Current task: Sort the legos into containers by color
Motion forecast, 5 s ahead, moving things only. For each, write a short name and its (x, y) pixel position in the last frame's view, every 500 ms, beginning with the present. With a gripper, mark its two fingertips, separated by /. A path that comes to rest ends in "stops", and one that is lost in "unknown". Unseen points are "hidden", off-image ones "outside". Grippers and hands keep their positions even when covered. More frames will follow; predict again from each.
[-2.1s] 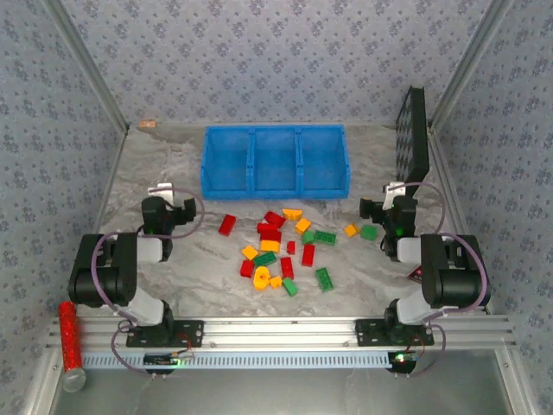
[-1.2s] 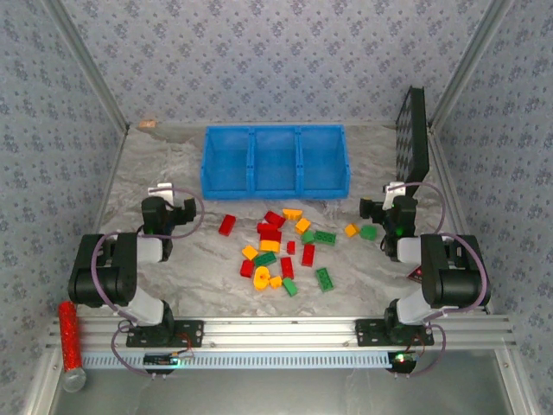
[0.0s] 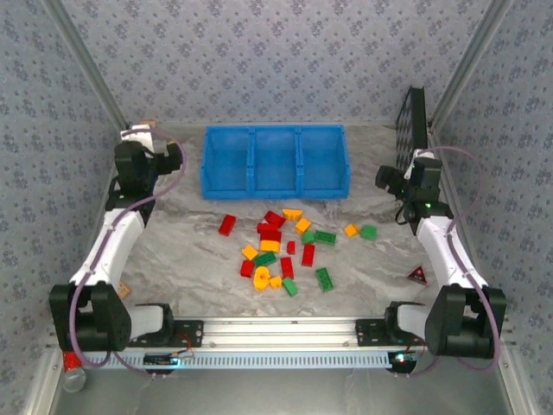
green square brick: (368, 232) (368, 232) hidden hidden hidden hidden (321, 171) (315, 179) (312, 183) stops
robot's left gripper: (138, 149)/(172, 145) (170, 171)/(203, 174) (180, 183)/(212, 187) (182, 188)/(213, 193) (199, 209)/(227, 216) (207, 221)/(233, 226) (215, 226)/(235, 230) (223, 227)/(230, 228) (220, 213)/(228, 214) (217, 169)/(225, 170) (223, 165)/(231, 166)
robot's right gripper: (385, 172)/(414, 181) (369, 216)/(389, 228) (361, 230)/(376, 236) (363, 229)/(374, 233) (349, 176)/(361, 178) (320, 162)/(331, 161) (314, 169)/(326, 168) (312, 167)/(329, 165) (331, 186)/(355, 186) (343, 222)/(368, 230) (345, 225)/(366, 238)

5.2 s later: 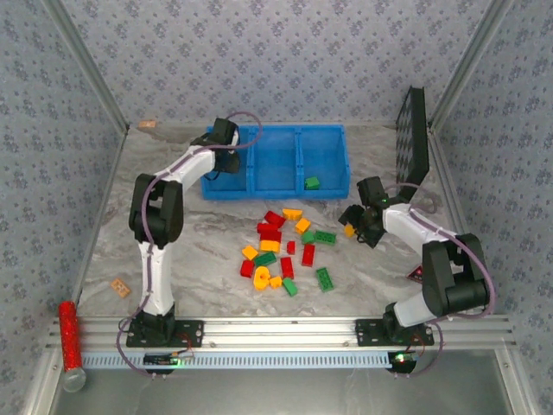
yellow square brick: (351, 230) (351, 229) (350, 229) (350, 228) hidden hidden (321, 175) stops
short red brick: (247, 269) (247, 269) (247, 269) (247, 269) (247, 269) hidden hidden hidden hidden (247, 269) (232, 259)
robot's left gripper: (224, 164)/(231, 165) (223, 169)/(231, 171) (220, 170)/(235, 172) (212, 153)/(229, 155) (221, 226)/(240, 226) (234, 261)/(252, 263) (233, 267)/(251, 270) (237, 266)/(254, 270) (236, 267)/(250, 269) (242, 268)/(251, 269) (227, 257)/(236, 257)
robot's right gripper: (346, 223)/(364, 238) (347, 223)/(358, 239) (351, 229)/(357, 238) (345, 209)/(352, 214) (322, 157)/(331, 157) (316, 169)/(323, 168) (315, 172)/(324, 171) (313, 173)/(324, 171) (312, 172)/(323, 170) (314, 174)/(327, 172) (314, 205)/(330, 203)

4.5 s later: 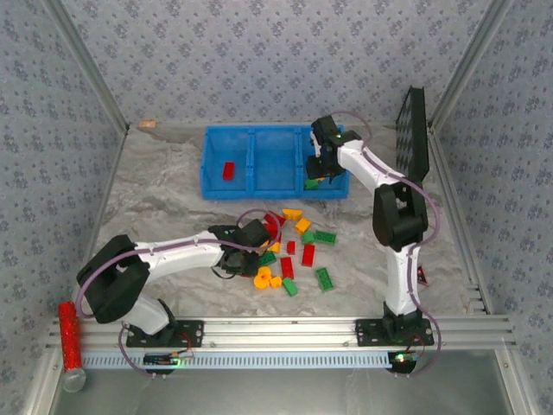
short red brick: (247, 269) (232, 259) hidden hidden (226, 169) (226, 172) (226, 173) (226, 174) (226, 173) (227, 172) (233, 174)
robot's left gripper: (242, 268)/(251, 269) (228, 258)/(237, 258) (221, 181)/(230, 181) (217, 162)/(225, 162) (222, 168)/(229, 168) (219, 173)/(233, 173) (218, 173)/(240, 171) (215, 173)/(239, 172) (216, 172)/(240, 170) (222, 172)/(243, 167) (225, 176)/(243, 168)
robot's right gripper: (314, 174)/(327, 172) (314, 204)/(330, 201) (314, 262)/(334, 258) (315, 274)/(336, 270) (320, 241)/(339, 242) (318, 178)/(330, 179) (314, 169)/(328, 170) (313, 172)/(324, 173) (315, 176)/(326, 176) stops

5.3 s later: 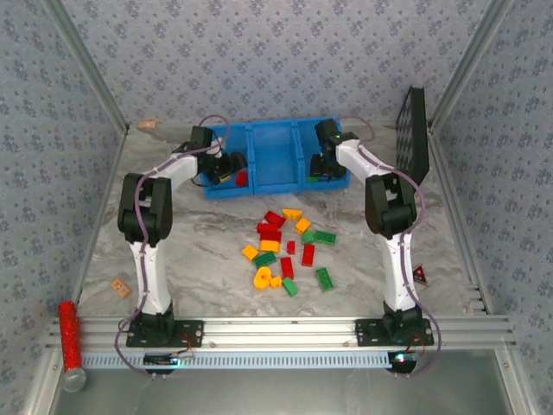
blue three-compartment bin: (275, 158) (272, 159) (268, 160) (264, 161) stops
green square brick: (312, 178) (308, 180) (304, 182) (300, 183) stops
short red brick: (241, 178) (233, 180) (226, 182) (220, 183) (214, 185) stops
robot's left gripper: (230, 178)/(245, 168) (235, 171)/(243, 164) (237, 162)/(237, 161) (232, 163)/(232, 163) (222, 157)/(222, 157) (214, 150)/(214, 150) (223, 145)/(223, 145) (220, 138)/(220, 138) (209, 149)/(209, 149) (191, 172)/(192, 172) (188, 181)/(189, 181)
robot's right gripper: (317, 174)/(330, 175) (316, 175)/(327, 176) (311, 179)/(323, 179) (306, 180)/(319, 180) (301, 179)/(314, 179) (302, 177)/(316, 177) (300, 171)/(313, 172) (303, 173)/(313, 174) (304, 165)/(310, 165) (261, 137)/(268, 135) (255, 164)/(262, 161)

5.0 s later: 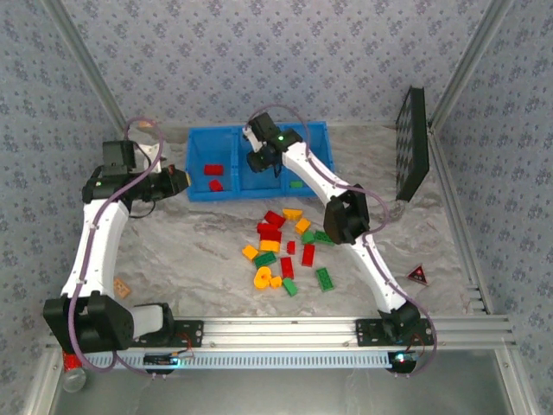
long green brick: (324, 279) (324, 279) (324, 279) (324, 279) (324, 279) (324, 279) hidden hidden hidden (308, 173) (309, 172)
robot's left gripper: (189, 181)/(189, 181) (182, 182)/(192, 179) (176, 184)/(203, 188) (180, 189)/(206, 189) (185, 191)/(211, 187) (187, 201)/(214, 196) (237, 261)/(262, 268) (249, 277)/(274, 283) (253, 272)/(274, 274) (250, 272)/(270, 272) (253, 277)/(271, 277)
robot's right gripper: (255, 164)/(262, 160) (255, 175)/(264, 168) (280, 180)/(298, 171) (323, 267)/(346, 260) (316, 274)/(337, 271) (321, 279)/(330, 277) (316, 224)/(324, 223) (304, 168)/(311, 167) (304, 166)/(313, 165) (301, 167)/(313, 164) (305, 168)/(318, 166)

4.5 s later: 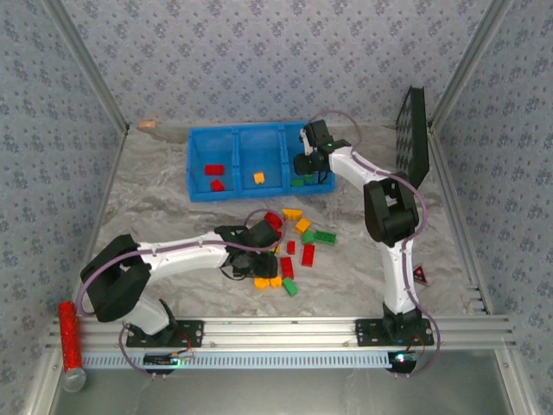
long green brick: (308, 173) (309, 172) (310, 170) (310, 170) (310, 170) (310, 170) (312, 170) (312, 170) (307, 170) (302, 170) (296, 169)
yellow number-shaped brick: (263, 278) (259, 273) (256, 264) (253, 177) (268, 155) (268, 161) (271, 171) stops
short green brick: (289, 286) (289, 286) (289, 286) (289, 286) (289, 286) (289, 286) (294, 266) (314, 204) (318, 185) (317, 179) (315, 174)
robot's left gripper: (250, 272)/(270, 272) (254, 277)/(271, 277) (252, 263)/(264, 262) (249, 173)/(261, 171) (263, 153)/(274, 152) (264, 161)/(274, 159) (261, 158)/(279, 156) (251, 161)/(271, 161) (252, 255)/(272, 257) (266, 280)/(286, 282) (273, 285)/(292, 287)
robot's right gripper: (301, 167)/(313, 165) (305, 168)/(319, 166) (314, 188)/(331, 185) (290, 281)/(309, 270) (290, 298)/(308, 283) (290, 295)/(303, 284) (295, 280)/(300, 276) (322, 215)/(327, 215) (310, 162)/(315, 162) (305, 164)/(313, 163) (303, 166)/(316, 164)

